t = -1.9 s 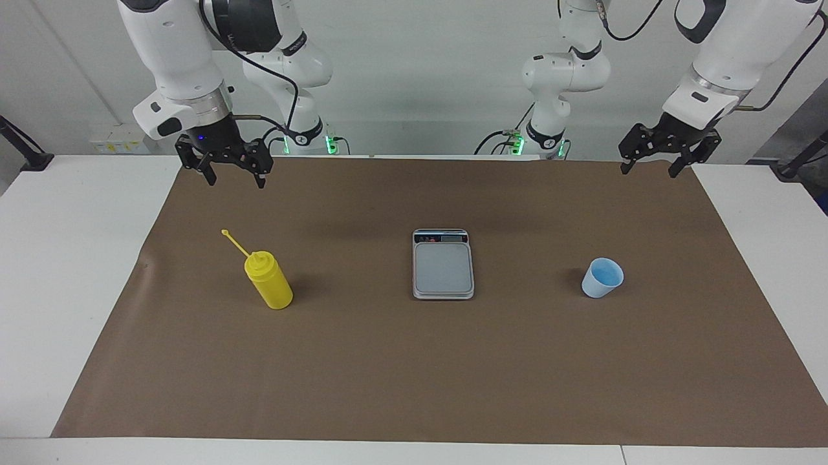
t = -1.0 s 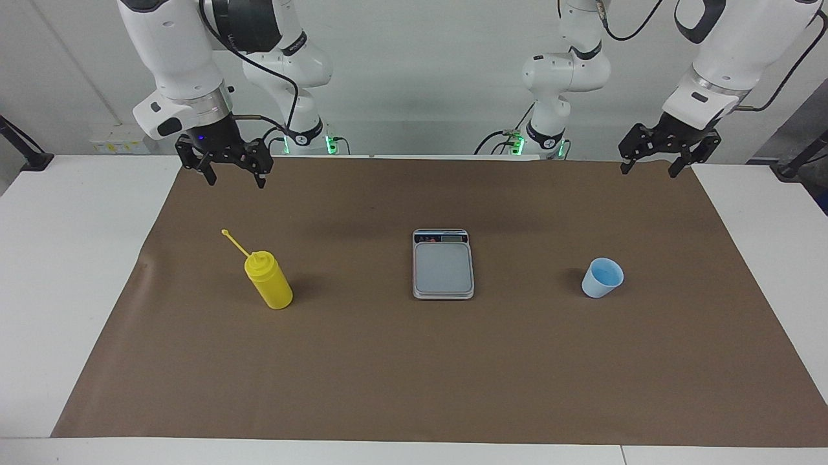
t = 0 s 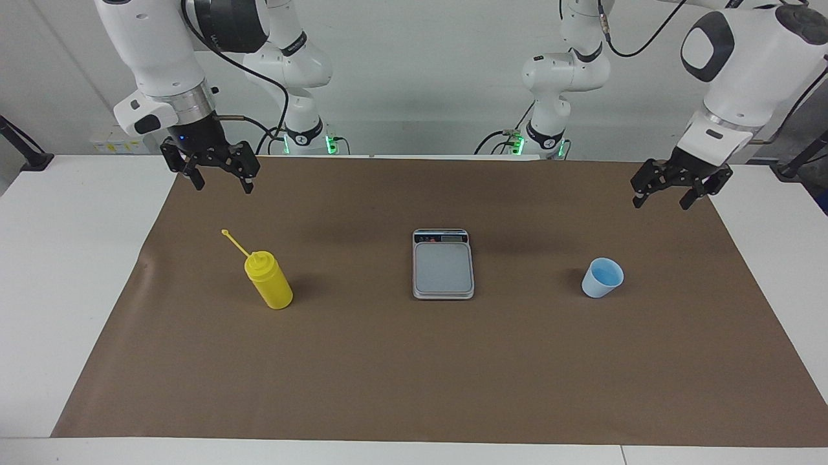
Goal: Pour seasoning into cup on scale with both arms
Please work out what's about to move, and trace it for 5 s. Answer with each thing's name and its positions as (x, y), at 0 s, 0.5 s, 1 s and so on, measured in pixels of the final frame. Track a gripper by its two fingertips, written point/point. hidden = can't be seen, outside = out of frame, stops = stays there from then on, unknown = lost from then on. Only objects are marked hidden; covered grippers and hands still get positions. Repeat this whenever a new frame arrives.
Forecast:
blue cup: (602, 278) (602, 278) (602, 278) (602, 278) (607, 278) (609, 270) (532, 260) (466, 257) (444, 258) stops
robot's left gripper: (642, 232)/(685, 232) (627, 267)/(665, 265) (608, 276)/(642, 273) (604, 282)/(620, 281) (620, 281)/(621, 281) (617, 270)/(619, 270) (533, 263)/(535, 263) (473, 258)/(475, 258) (456, 260)/(457, 260) (457, 261)/(458, 261) (450, 261)/(465, 260)

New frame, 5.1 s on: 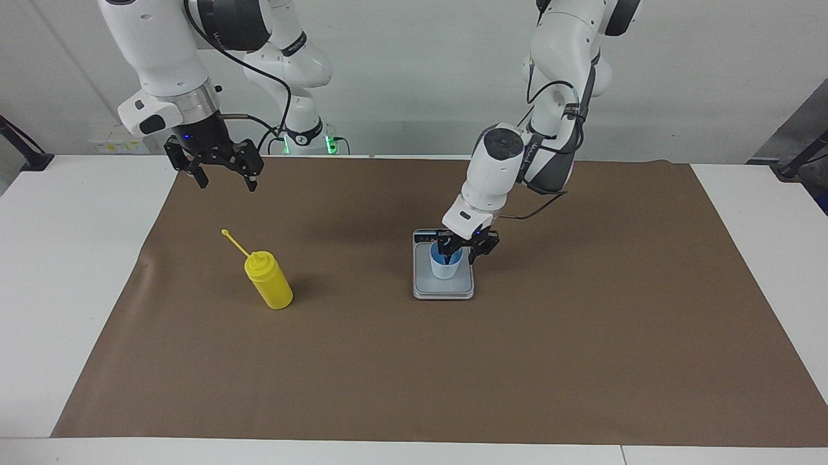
robot's left gripper: (448, 260)/(468, 260) (471, 255)/(508, 253) (532, 236)/(573, 236) (591, 209)/(636, 213) (613, 190)/(659, 192) (611, 191)/(657, 193) (625, 184)/(669, 186) stops

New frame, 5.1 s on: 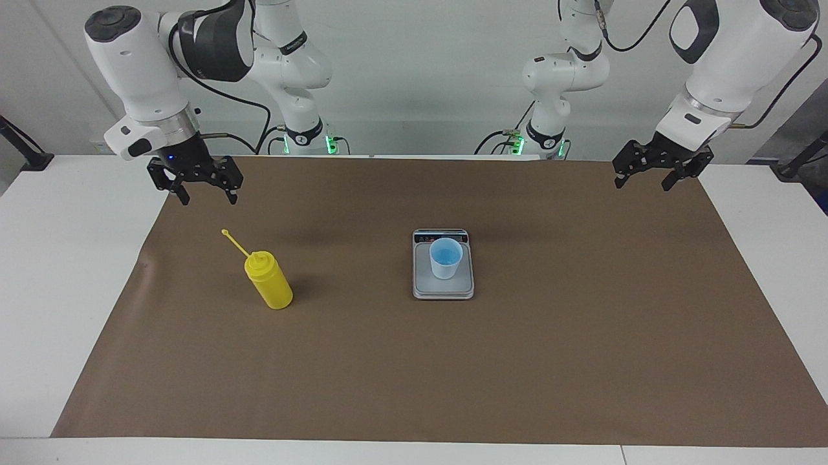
yellow squeeze bottle: (268, 279) (268, 279) (268, 279) (268, 279) (268, 280) (268, 281) (268, 284) (269, 287) (273, 285) (287, 272) (315, 261)
robot's right gripper: (187, 202)/(232, 201) (189, 226)/(228, 213) (213, 253)/(246, 232) (240, 277)/(272, 253) (256, 284)/(288, 261) (256, 296)/(288, 272) (264, 301)/(285, 285) (275, 304)/(293, 291) (266, 303)/(282, 289) (282, 290)/(295, 277) (313, 276)/(323, 264)

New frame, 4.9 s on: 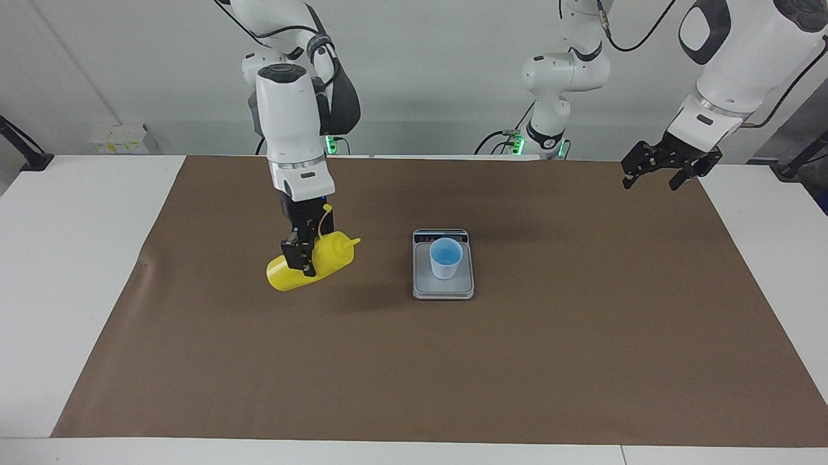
yellow squeeze bottle: (312, 261) (339, 266) (368, 275) (391, 276) (400, 270) (404, 267) (403, 268) (397, 267) (386, 263) (356, 259) (288, 252)
robot's right gripper: (308, 278)/(318, 266) (342, 281)/(346, 270) (370, 290)/(367, 279) (397, 289)/(389, 280) (402, 285)/(392, 277) (410, 281)/(398, 274) (410, 281)/(397, 274) (404, 283)/(392, 276) (388, 276)/(384, 268) (344, 268)/(353, 257) (284, 271)/(299, 258)

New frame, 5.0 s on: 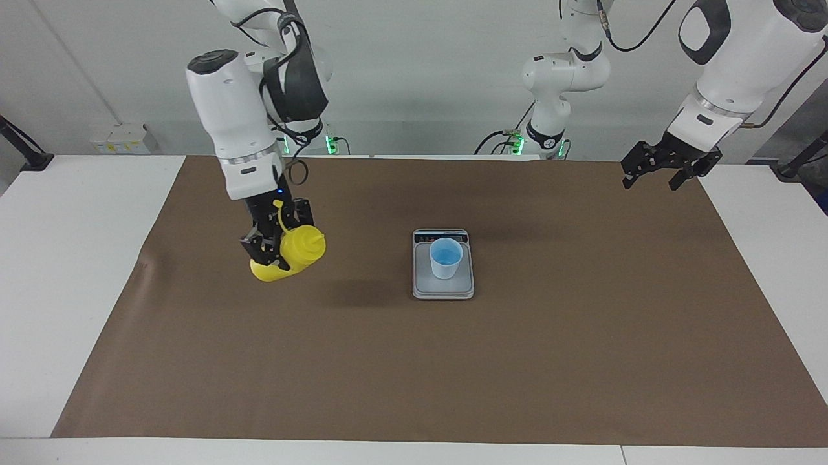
yellow squeeze bottle: (288, 252) (255, 261) stops
robot's right gripper: (284, 271)/(299, 258) (252, 280)/(270, 265) (257, 287)/(273, 275) (257, 283)/(273, 271) (252, 283)/(278, 263) (249, 282)/(280, 258) (233, 276)/(263, 252) (204, 269)/(233, 246) (160, 259)/(196, 237) (148, 238)/(192, 218) (175, 215)/(222, 208)

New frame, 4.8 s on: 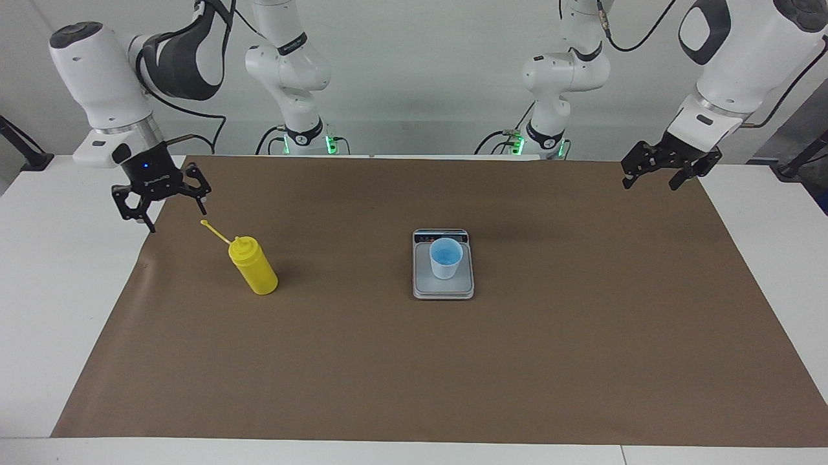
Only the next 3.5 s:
robot's right gripper: (160, 224)/(208, 211) (188, 205)/(235, 204) (203, 171)/(251, 175) stops

